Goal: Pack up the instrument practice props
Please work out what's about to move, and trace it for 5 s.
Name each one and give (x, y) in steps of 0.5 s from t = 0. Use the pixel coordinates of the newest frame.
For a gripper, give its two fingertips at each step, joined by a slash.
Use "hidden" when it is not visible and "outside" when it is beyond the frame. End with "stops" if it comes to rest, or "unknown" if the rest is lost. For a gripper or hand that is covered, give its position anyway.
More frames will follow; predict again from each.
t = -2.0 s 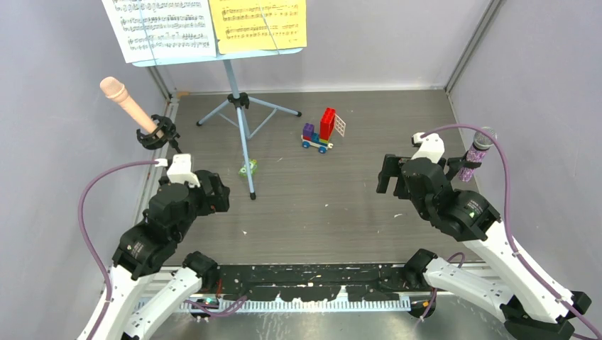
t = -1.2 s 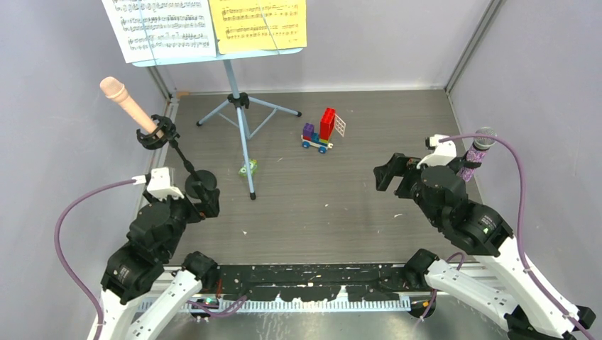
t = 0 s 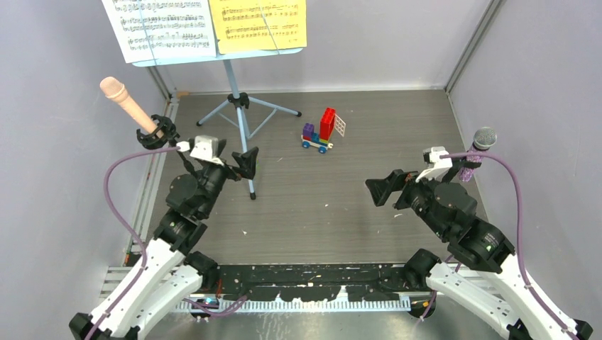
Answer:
light blue music stand: (229, 68) (229, 68) (229, 68) (229, 68) (230, 68) (230, 69) (232, 70) (232, 73) (227, 78) (222, 85) (233, 92)
yellow sheet music page: (260, 24) (260, 24) (260, 24) (260, 24) (260, 24) (261, 24) (263, 26) (264, 27) (262, 30) (257, 34) (274, 41)
white sheet music page: (163, 28) (163, 28) (163, 28) (163, 28) (163, 28) (164, 28) (165, 29) (164, 31) (158, 36) (147, 41) (158, 50)
robot's left gripper: (227, 140)/(257, 146) (217, 109)/(247, 110) (222, 84)/(248, 87) (232, 77)/(252, 81) (241, 72)/(255, 75) (243, 72)/(249, 73) (246, 72)/(251, 74) (249, 78)/(255, 79) (244, 87)/(249, 89) (241, 101)/(246, 103) (255, 112)/(259, 114)
robot's right gripper: (367, 180)/(394, 177) (372, 186)/(399, 183) (373, 188)/(400, 186) (374, 191)/(401, 188) stops

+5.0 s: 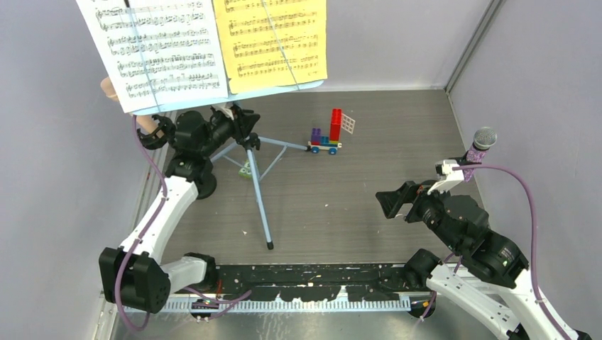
light blue music stand: (233, 92) (265, 98) (284, 100) (297, 101) (300, 101) (298, 101) stops
yellow sheet music page: (274, 41) (313, 48) (338, 51) (353, 52) (357, 53) (353, 52) (347, 52) stops
white sheet music page: (158, 50) (197, 52) (221, 52) (236, 51) (240, 51) (237, 51) (231, 52) stops
colorful toy block car: (330, 134) (351, 132) (359, 132) (365, 132) stops
robot's left gripper: (255, 112)/(259, 114) (284, 118)/(289, 121) (303, 118)/(307, 122) (314, 117)/(319, 120) (308, 114)/(321, 124) (296, 120)/(313, 133) (287, 137)/(304, 152) (256, 157)/(277, 170) (223, 146)/(242, 157) (253, 88)/(273, 111) (286, 45)/(309, 76)
robot's right gripper: (377, 193)/(403, 191) (378, 194)/(404, 193) (379, 195)/(405, 194) (378, 195)/(404, 193) (377, 194)/(403, 193) (377, 194)/(404, 193) (380, 193)/(407, 191) (394, 188)/(422, 186) (398, 180)/(427, 174) (386, 143)/(412, 135) (350, 89)/(380, 82)

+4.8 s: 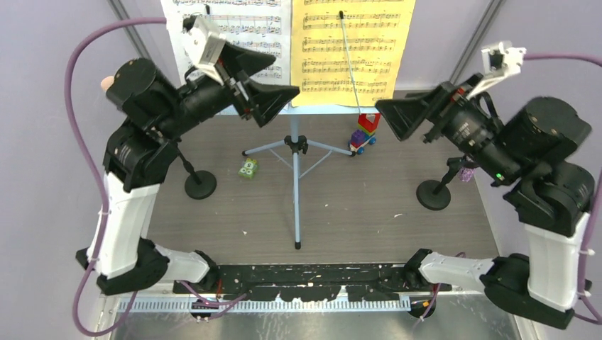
yellow sheet music page: (347, 52) (347, 52) (347, 52) (348, 52) (349, 52) (350, 52) (350, 52) (352, 51) (352, 51) (339, 53) (319, 56)
robot's left gripper: (277, 59)/(299, 87) (287, 39)/(310, 69) (298, 29)/(321, 59) (300, 27)/(321, 53) (312, 35)/(322, 47) (317, 42)/(322, 47) (315, 41)/(318, 44) (315, 41)/(318, 44) (315, 43)/(317, 44) (301, 37)/(302, 38) (286, 49)/(287, 50)
robot's right gripper: (375, 101)/(402, 94) (343, 82)/(373, 75) (349, 71)/(375, 66) (345, 74)/(369, 68) (341, 77)/(362, 71) (340, 73)/(357, 69) (337, 67)/(351, 64) (343, 66)/(346, 65) (347, 64)/(348, 64) stops

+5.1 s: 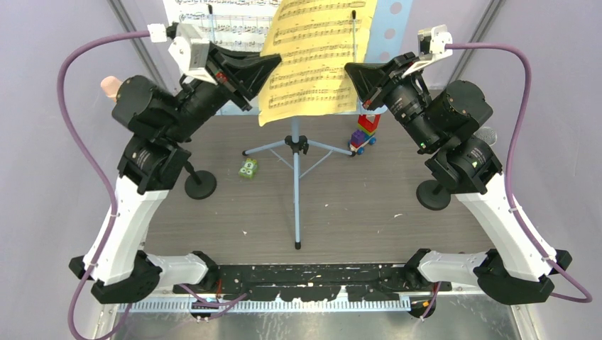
yellow sheet music page: (314, 56) (287, 68) (285, 84) (264, 106) (272, 146) (258, 155) (270, 168) (282, 182) (297, 196) (314, 210) (352, 220)
robot's left gripper: (278, 53)/(279, 54) (247, 61)/(248, 61) (231, 68)/(231, 68) (221, 77)/(222, 77) (239, 105)/(239, 106) (221, 123)/(222, 124) (200, 142)/(200, 142) (224, 150)/(224, 150) (262, 175)/(263, 175) (289, 184)/(289, 184) (335, 196)/(335, 196)
robot's right gripper: (351, 63)/(352, 63) (351, 63)/(352, 63) (349, 62)/(357, 60) (358, 82)/(375, 73) (367, 122)/(387, 105) (375, 134)/(395, 116) (390, 135)/(411, 120) (398, 141)/(420, 128) (416, 151)/(438, 140) (419, 155)/(441, 146) (427, 161)/(449, 153)

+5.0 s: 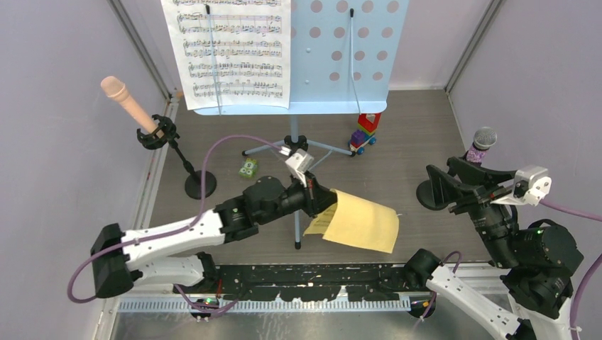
yellow sheet music page: (356, 221) (391, 210) (385, 210) stops
robot's left gripper: (339, 195)/(340, 196) (372, 190)/(372, 190) (370, 188)/(371, 188) (363, 199)/(364, 199) (364, 202)/(365, 202) (362, 200)/(371, 201) (354, 192)/(365, 194) (355, 191)/(365, 198) (321, 211)/(329, 221) (318, 197)/(326, 209) (339, 149)/(349, 163)
robot's right gripper: (427, 162)/(450, 154) (436, 169)/(459, 162) (438, 170)/(461, 164) (437, 171)/(460, 165) (437, 172)/(459, 166) (437, 173)/(460, 167) (437, 173)/(460, 168) (434, 172)/(459, 168) (435, 170)/(460, 167) (423, 166)/(447, 162) (411, 163)/(437, 157)

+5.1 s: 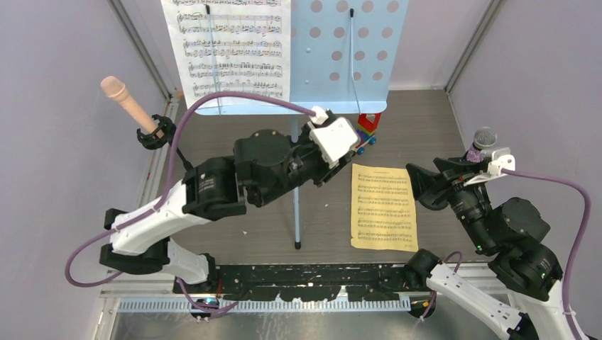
white sheet music page: (231, 52) (231, 52) (231, 52) (231, 52) (231, 52) (231, 52) (236, 53) (234, 53) (222, 55) stops
robot's left gripper: (343, 136)/(352, 150) (287, 103)/(298, 116) (224, 98)/(238, 108) (231, 91)/(245, 98) (213, 70)/(229, 75) (210, 57)/(224, 60) (222, 61)/(224, 62) (221, 64)/(223, 64) (214, 72)/(216, 72) (219, 73)/(221, 73) (220, 72)/(222, 73)
robot's right gripper: (407, 163)/(433, 157) (402, 165)/(428, 158) (373, 165)/(396, 153) (353, 138)/(372, 124) (343, 114)/(360, 100) (342, 116)/(358, 101) (339, 114)/(356, 100) (327, 106)/(345, 94) (309, 88)/(327, 78) (296, 74)/(313, 63) (284, 65)/(298, 55)

